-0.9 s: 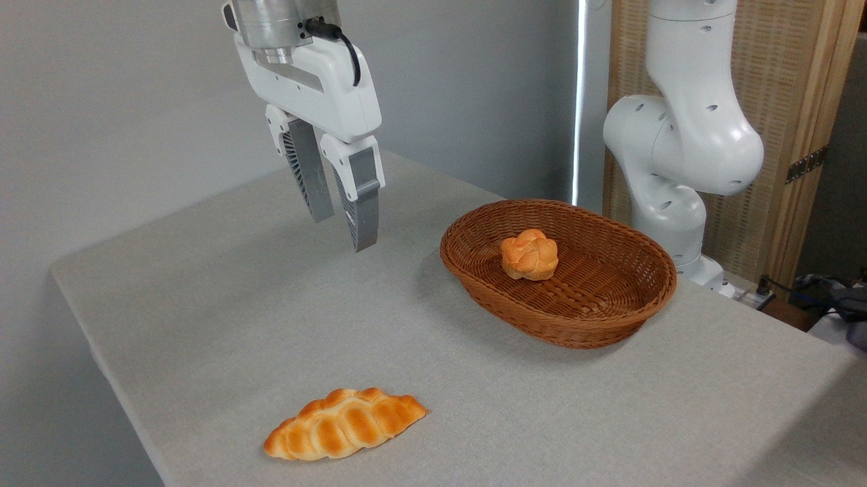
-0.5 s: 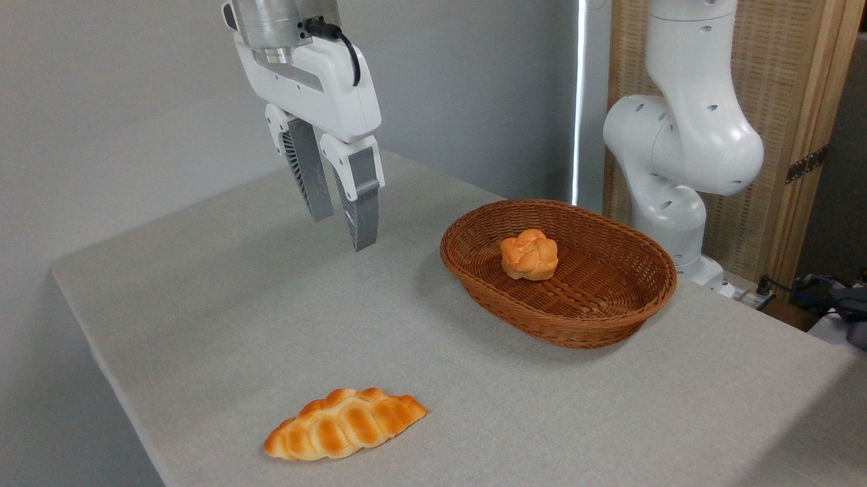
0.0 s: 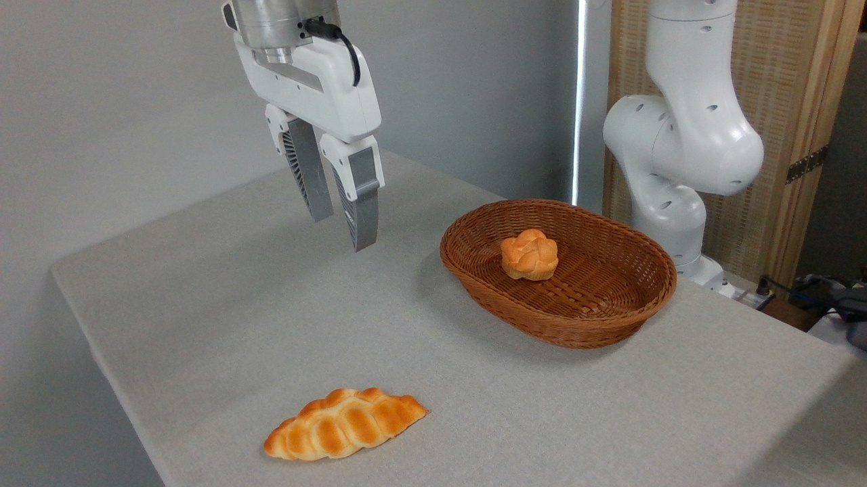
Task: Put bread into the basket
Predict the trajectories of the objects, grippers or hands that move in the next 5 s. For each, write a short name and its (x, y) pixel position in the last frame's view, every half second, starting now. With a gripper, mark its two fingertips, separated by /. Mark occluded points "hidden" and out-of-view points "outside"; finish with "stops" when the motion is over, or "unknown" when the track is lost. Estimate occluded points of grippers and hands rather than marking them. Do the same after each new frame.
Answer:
long golden croissant bread: (344, 423) (344, 423) (344, 423) (344, 423) (343, 424) (343, 425) (329, 432) (322, 433) stops
white gripper with gray fingers: (324, 219)/(366, 248) (329, 225)/(373, 254) (320, 302)/(364, 337) (355, 353)/(381, 400) (363, 379)/(387, 425) (371, 405)/(393, 450) (353, 402)/(365, 447) (338, 405)/(344, 451) (333, 409)/(339, 455) (333, 409)/(339, 455) (335, 417)/(339, 446)

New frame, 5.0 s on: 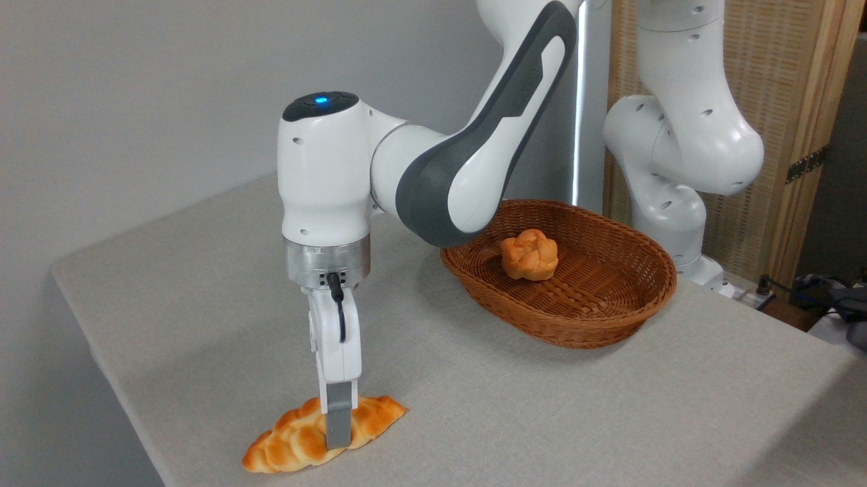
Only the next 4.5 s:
long golden croissant bread: (322, 434) (389, 341) (478, 264) (560, 245) (580, 255) (567, 258) (578, 287) stops
white gripper with gray fingers: (335, 417)/(339, 446) (393, 329)/(411, 352) (478, 252)/(503, 272) (559, 234)/(583, 251) (577, 248)/(603, 265) (563, 252)/(590, 270) (543, 236)/(578, 267) (488, 210)/(527, 243) (345, 179)/(392, 210) (325, 210)/(373, 235)

